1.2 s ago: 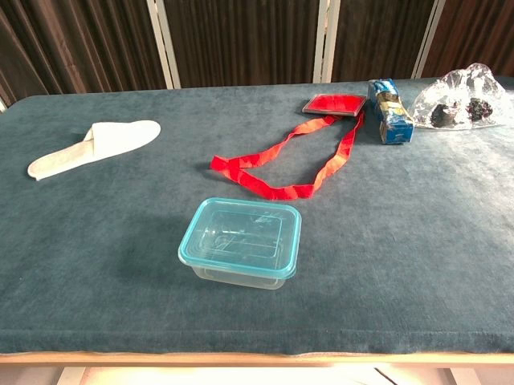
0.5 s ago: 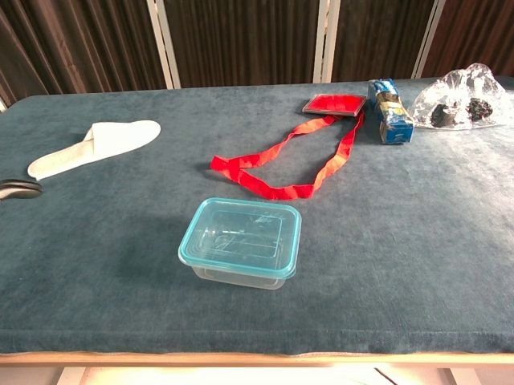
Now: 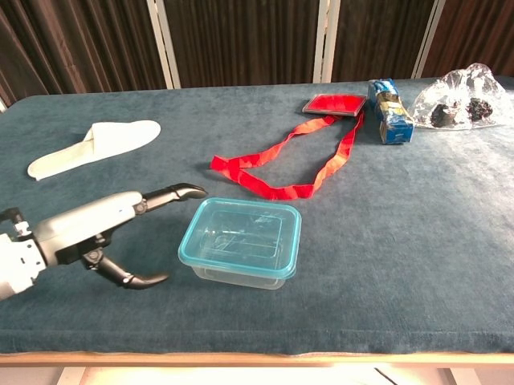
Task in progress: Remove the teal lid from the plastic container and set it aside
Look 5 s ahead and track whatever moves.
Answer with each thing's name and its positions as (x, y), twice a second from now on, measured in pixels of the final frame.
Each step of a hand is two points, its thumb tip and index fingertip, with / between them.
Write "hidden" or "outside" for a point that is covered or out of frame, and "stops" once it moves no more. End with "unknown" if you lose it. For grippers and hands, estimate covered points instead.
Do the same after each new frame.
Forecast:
teal plastic lid: (242, 236) (245, 232) (249, 228) (250, 225) (248, 221) (253, 221) stops
clear plastic container: (242, 245) (245, 241) (249, 237) (250, 235) (248, 230) (253, 231) stops
left robot hand: (169, 276)/(207, 193) (205, 268)/(237, 190) (224, 264)/(248, 186) (228, 263)/(245, 182) (227, 261)/(241, 179) (234, 261)/(246, 183) (237, 260)/(248, 183) stops
right robot hand: outside outside outside outside (482, 240)/(418, 158) (376, 246)/(335, 201) (333, 253)/(307, 224) (314, 255)/(297, 232) (301, 254)/(289, 232) (296, 253)/(285, 231) (298, 250)/(287, 227)

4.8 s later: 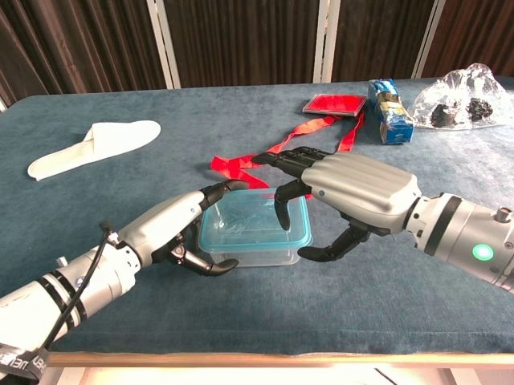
teal plastic lid: (255, 219) (256, 218) (256, 217) (255, 213) (253, 213) (251, 214) (251, 202) (258, 176) (295, 139) (358, 137) (385, 172)
left robot hand: (239, 261)/(249, 185) (239, 262)/(249, 185) (238, 263)/(250, 186) (238, 265)/(251, 187) (237, 265)/(251, 187) (236, 270)/(253, 188) (239, 271)/(255, 188) (232, 256)/(251, 174) (201, 233)/(218, 149) (147, 214)/(164, 129) (119, 213)/(133, 131)
right robot hand: (298, 252)/(287, 229) (299, 246)/(288, 223) (296, 239)/(285, 215) (294, 221)/(282, 197) (284, 223)/(280, 212) (279, 214)/(280, 207) (275, 193)/(279, 186) (278, 168)/(283, 161) (319, 132)/(323, 124) (382, 133)/(381, 126) (406, 170)/(397, 163)

